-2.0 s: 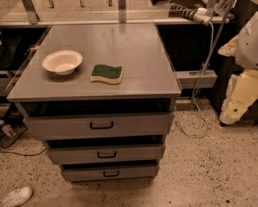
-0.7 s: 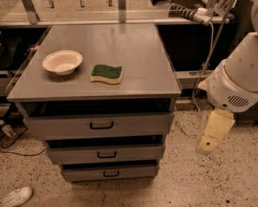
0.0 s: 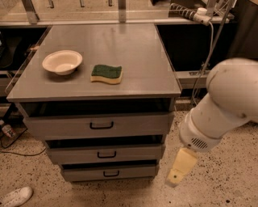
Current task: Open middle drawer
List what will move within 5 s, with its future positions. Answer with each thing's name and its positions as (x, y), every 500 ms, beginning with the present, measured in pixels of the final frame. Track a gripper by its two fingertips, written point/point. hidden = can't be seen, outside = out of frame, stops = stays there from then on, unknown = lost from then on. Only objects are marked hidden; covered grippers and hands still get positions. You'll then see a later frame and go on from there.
robot gripper with yellow fingers: (179, 125)/(170, 185) (171, 134)/(161, 191) (158, 141)/(148, 194) (146, 145)/(136, 194) (139, 146)/(129, 192) (139, 144)/(126, 186) (140, 141)/(125, 180) (138, 142)/(123, 180) (137, 141)/(123, 177) (138, 140)/(124, 174) (137, 139)/(123, 172)

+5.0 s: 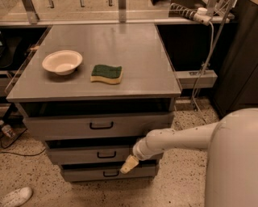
robot gripper with yellow fingers: (137, 139)/(123, 172) (137, 140)/(123, 173) (141, 145)/(126, 179) (148, 153)/(133, 186) (160, 163)/(143, 198) (148, 158)/(132, 194) (138, 151)/(125, 189) (139, 147)/(126, 184) (138, 144)/(126, 180) (136, 142)/(125, 177) (135, 142)/(125, 177)

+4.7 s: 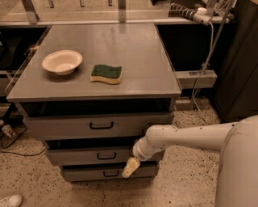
robot gripper with yellow fingers: (135, 141)/(125, 176) (135, 142)/(125, 178) (135, 144)/(125, 180) (141, 150)/(130, 186) (159, 167)/(145, 202) (157, 167)/(142, 203) (150, 155)/(135, 193) (142, 147)/(128, 184) (133, 144)/(120, 180) (128, 144)/(116, 179) (127, 145)/(115, 181)

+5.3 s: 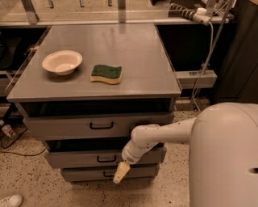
gray drawer with black handle: (105, 154) (105, 154) (105, 155) (105, 156) (105, 158) (105, 159) (105, 161) (105, 165) (105, 167) (105, 168) (105, 170)
robot gripper with yellow fingers: (127, 146)/(116, 182) (128, 148)/(117, 183) (129, 149)/(118, 184) (129, 150)/(118, 186) (129, 153)/(118, 189) (130, 157)/(119, 193) (131, 160)/(121, 198) (133, 167)/(122, 205) (134, 168)/(123, 205) (135, 169)/(125, 205) (137, 175)/(129, 205)

